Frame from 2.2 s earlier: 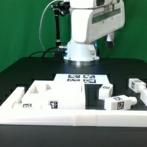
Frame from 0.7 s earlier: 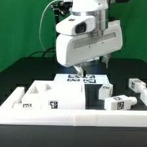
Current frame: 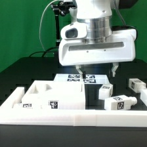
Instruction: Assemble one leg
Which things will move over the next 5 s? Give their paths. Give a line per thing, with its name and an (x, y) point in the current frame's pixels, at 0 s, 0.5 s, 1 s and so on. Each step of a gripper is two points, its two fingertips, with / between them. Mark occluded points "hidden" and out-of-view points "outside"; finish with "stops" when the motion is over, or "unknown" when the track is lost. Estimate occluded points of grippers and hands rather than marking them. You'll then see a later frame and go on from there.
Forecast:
white table leg with tags: (106, 91) (106, 91) (106, 91) (106, 91) (106, 91) (106, 91) (106, 88) (106, 82) (105, 74) (102, 71) (93, 70)
gripper: (86, 78)/(109, 76) (89, 84)/(111, 85) (90, 83)/(112, 84) (91, 80)/(114, 81) (94, 85)/(115, 86) (96, 90)/(118, 90) (102, 90)/(112, 90) (100, 76)/(110, 75) (100, 71)/(110, 69) (94, 62)/(106, 60) (84, 66)/(95, 65)

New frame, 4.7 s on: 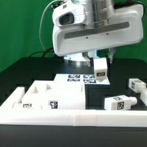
white table leg with tags: (101, 70) (88, 71) (77, 72) (73, 73) (74, 77) (77, 80) (77, 83) (73, 84) (73, 84) (74, 84) (75, 84)
gripper: (93, 65)/(105, 63) (78, 63)/(90, 62) (67, 64)/(79, 64) (66, 65)/(77, 65) (68, 71)/(79, 71) (71, 72)/(82, 73) (70, 77)/(81, 77) (65, 77)/(84, 78) (60, 74)/(85, 72) (62, 80)/(87, 78) (68, 79)/(79, 78)

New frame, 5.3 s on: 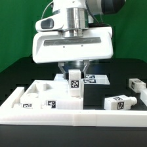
white table leg with tags: (75, 84) (76, 85) (77, 85) (78, 85) (78, 85) (78, 85) (78, 85) (79, 85) (81, 86) (82, 86) (82, 86)
white square tabletop: (55, 95) (56, 95) (58, 95) (60, 95) (60, 95) (60, 95) (59, 95) (60, 95) (64, 95) (65, 95) (65, 95)
gripper: (69, 79)/(80, 78) (70, 79)/(80, 79) (75, 79)/(82, 78) (71, 79)/(92, 78) (67, 80)/(92, 78) (67, 80)/(90, 78) (73, 80)/(83, 79) (72, 80)/(84, 79) (80, 79)/(89, 79) (77, 80)/(100, 79) (75, 80)/(100, 79)

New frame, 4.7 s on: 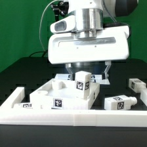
white table leg with tags: (83, 86) (82, 86) (82, 86) (82, 86) (88, 86) (95, 86) (102, 87) (102, 87) (102, 87) (102, 87) (103, 87)
white square tabletop: (65, 95) (65, 95) (65, 95) (65, 95) (69, 96) (73, 96) (77, 97) stops
white table leg with tags: (120, 103) (120, 103) (120, 103) (120, 103) (122, 103) (124, 103) (127, 103) stops
gripper: (76, 80)/(101, 79) (73, 81)/(97, 79) (80, 80)/(95, 79) (77, 81)/(89, 79) (80, 80)/(86, 79) (86, 81)/(97, 80) (96, 81)/(107, 81) (91, 82)/(115, 80) (94, 82)/(112, 80) (101, 83)/(108, 80) (102, 82)/(106, 81)

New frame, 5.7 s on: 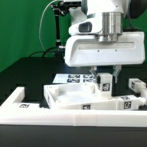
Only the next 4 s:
white table leg with tags: (105, 87) (108, 87) (109, 87) (109, 87) (109, 87) (109, 87) (109, 87) (111, 87) (113, 87)
white square tabletop: (78, 98) (81, 99) (81, 99) (81, 99) (81, 99) (81, 98) (82, 97) (85, 97) (89, 97)
white table leg with tags: (128, 102) (128, 100) (128, 100) (128, 100) (128, 100) (128, 100) (128, 99) (126, 96) (124, 91)
gripper: (100, 83)/(111, 82) (103, 83)/(115, 82) (103, 81)/(125, 80) (105, 83)/(118, 80) (111, 83)/(112, 79) (111, 82)/(111, 80) (108, 82)/(115, 81) (108, 82)/(117, 81) (108, 82)/(120, 82)

